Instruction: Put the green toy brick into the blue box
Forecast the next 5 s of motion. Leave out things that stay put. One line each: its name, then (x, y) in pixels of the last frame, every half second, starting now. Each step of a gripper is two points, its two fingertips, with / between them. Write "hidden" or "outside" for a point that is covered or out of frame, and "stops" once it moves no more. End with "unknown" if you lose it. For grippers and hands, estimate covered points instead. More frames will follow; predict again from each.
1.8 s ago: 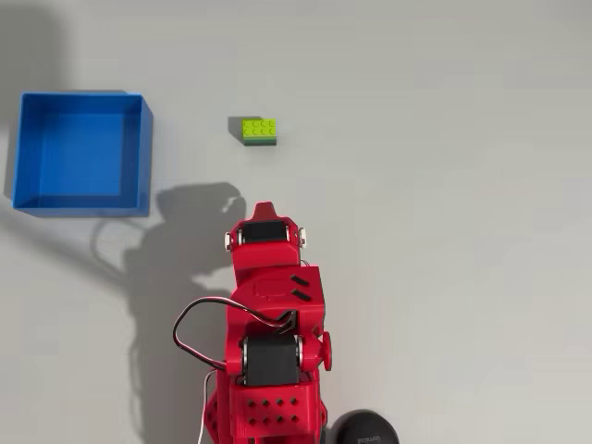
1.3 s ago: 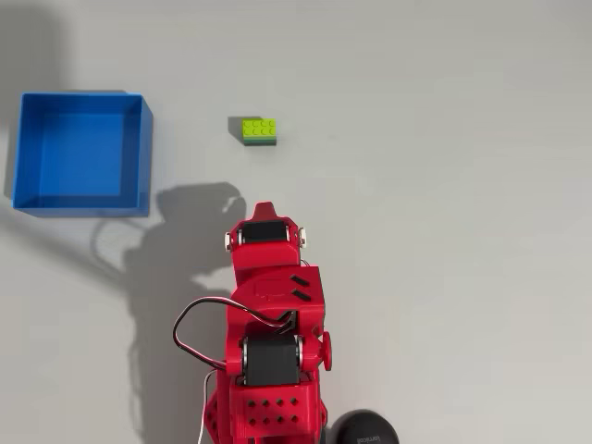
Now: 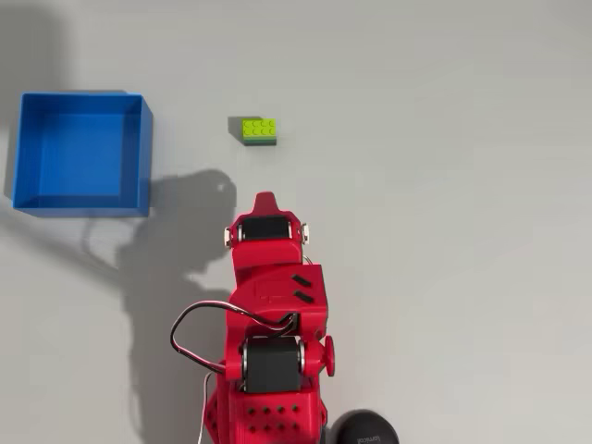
red robot gripper: (265, 192)/(265, 201) (272, 161)/(271, 185) (279, 129)/(277, 170) (283, 104)/(280, 157) (275, 104)/(274, 154) (267, 104)/(267, 152) (260, 117)/(261, 144) (260, 123)/(261, 145) (209, 113)/(213, 137) (102, 135)/(116, 157) (80, 139)/(95, 159)

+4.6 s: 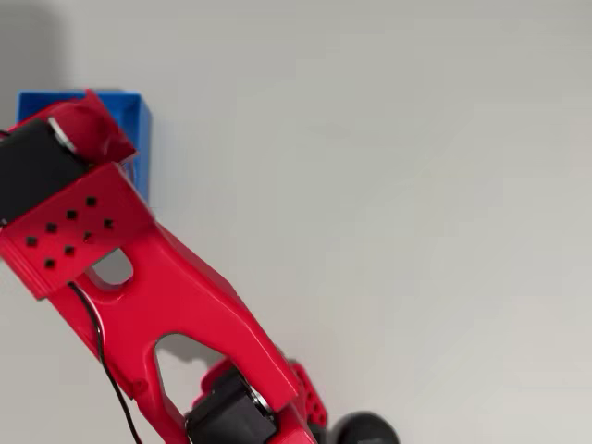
green toy brick: hidden hidden hidden hidden (117, 157) (117, 158) hidden hidden hidden hidden (110, 168)
red robot gripper: (79, 141)/(94, 162) (80, 138)/(95, 158) (84, 136)/(99, 158) (91, 136)/(108, 162) (97, 135)/(117, 167) (97, 132)/(119, 169) (90, 130)/(114, 169) (78, 118)/(102, 157) (111, 133)/(131, 165) (179, 169)/(190, 191) (246, 205)/(248, 216)

